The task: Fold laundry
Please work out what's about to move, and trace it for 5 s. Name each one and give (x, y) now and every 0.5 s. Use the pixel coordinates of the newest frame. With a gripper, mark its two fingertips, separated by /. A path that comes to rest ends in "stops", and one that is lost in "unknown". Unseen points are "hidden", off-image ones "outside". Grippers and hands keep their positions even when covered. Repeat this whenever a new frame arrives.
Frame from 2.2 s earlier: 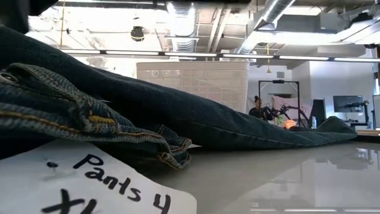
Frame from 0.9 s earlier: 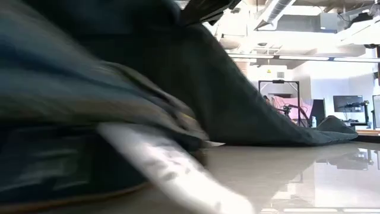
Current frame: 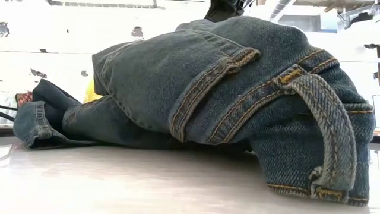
blue denim jeans: (205, 101) (202, 106) (190, 106) (191, 78) (183, 63) (169, 63) (169, 71) (154, 95) (148, 113) (145, 114) (148, 116)
left gripper: outside (245, 86)/(256, 80) (213, 99)/(221, 97) outside outside outside outside outside outside outside outside
right gripper: (199, 30)/(203, 33) (203, 39)/(207, 42) (217, 48)/(221, 51) (222, 25)/(227, 28) (217, 14)/(222, 17) outside outside (294, 80)/(303, 83) (291, 122)/(298, 124) (288, 125)/(295, 127) (297, 123)/(305, 126)

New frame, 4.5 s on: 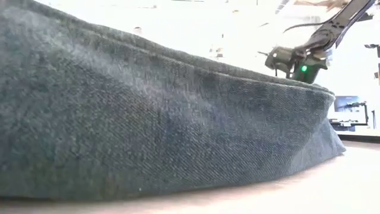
blue denim jeans: (145, 114) (148, 116) (151, 118) (151, 119) (119, 104) (107, 107) (112, 107) (113, 109) (113, 110) (127, 118) (134, 123)
left gripper: outside outside outside outside outside outside outside outside (65, 119)/(89, 116) (36, 131)/(55, 128) (43, 136)/(61, 133)
right gripper: (288, 125)/(295, 127) (297, 123)/(305, 126) (307, 122)/(316, 125) (294, 122)/(302, 124) (279, 132)/(285, 133) (262, 97)/(265, 99) (259, 74)/(262, 77) (264, 62)/(268, 65) (272, 99)/(277, 102) (299, 120)/(306, 121) (298, 116)/(304, 117)

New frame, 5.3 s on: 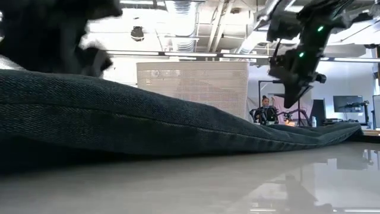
blue denim jeans: (134, 124) (148, 143) (148, 143) (148, 146) (148, 149) (148, 149) (148, 149) (147, 148) stops
left gripper: (65, 136)/(83, 132) (3, 125)/(15, 122) (81, 71)/(89, 68) (64, 110)/(80, 107) (47, 149)/(70, 146) (44, 149)/(67, 146) (41, 149)/(63, 146) (74, 144)/(92, 141) (116, 139)/(130, 136) (175, 121)/(180, 118) (205, 63)/(211, 59)
right gripper: (284, 107)/(289, 109) (288, 124)/(292, 125) (292, 134)/(297, 135) (293, 135)/(299, 136) (294, 136)/(300, 136) (297, 135)/(302, 135) (300, 133)/(305, 133) (298, 117)/(302, 117) (294, 97)/(299, 99) (292, 71)/(296, 74) (277, 108)/(281, 110)

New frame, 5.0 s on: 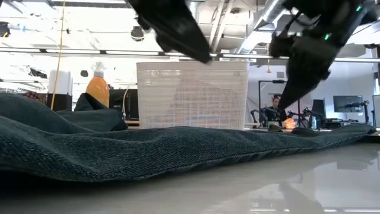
blue denim jeans: (145, 147) (145, 147) (141, 144) (137, 141) (137, 141) (137, 141) (137, 140) (137, 129) (137, 122) stops
left gripper: (205, 63)/(211, 59) (128, 37)/(135, 34) outside outside (100, 93)/(106, 90) (91, 121)/(107, 118) (102, 112)/(113, 110) outside outside outside outside
right gripper: (277, 108)/(281, 110) (278, 136)/(288, 136) (258, 104)/(265, 106) (238, 72)/(242, 75) (202, 85)/(206, 89) (205, 74)/(209, 78) (229, 60)/(233, 65) (253, 82)/(257, 86) (245, 100)/(249, 104) (217, 102)/(222, 106) (189, 103)/(195, 108)

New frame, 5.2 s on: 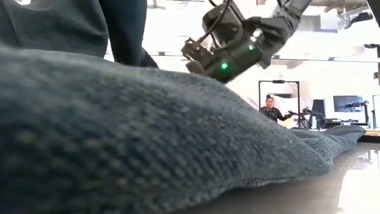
blue denim jeans: (137, 122) (141, 116) (145, 117) (145, 119) (145, 119) (145, 119) (154, 115) (163, 111) (153, 119) (148, 124) (145, 125)
right gripper: (178, 104)/(184, 108) (220, 31)/(224, 34) (255, 42)/(260, 45) (284, 63)/(289, 65) (326, 120)/(334, 121) (322, 138)/(341, 139) (318, 132)/(327, 133) outside (302, 58)/(308, 59) (318, 68)/(324, 70) (329, 84)/(338, 86)

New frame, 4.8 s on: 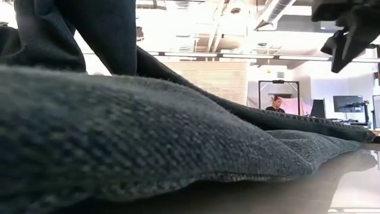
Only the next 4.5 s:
blue denim jeans: (145, 125) (145, 125) (145, 125) (156, 120) (162, 122) (159, 129) (155, 131) (151, 134) stops
right gripper: (332, 71)/(337, 73) (325, 104)/(339, 106) (324, 128)/(331, 132) (335, 91)/(343, 94) (324, 49)/(330, 50) (290, 33)/(296, 34) (287, 50)/(295, 50) (283, 67)/(294, 67) (289, 60)/(298, 60) (302, 78)/(315, 82)

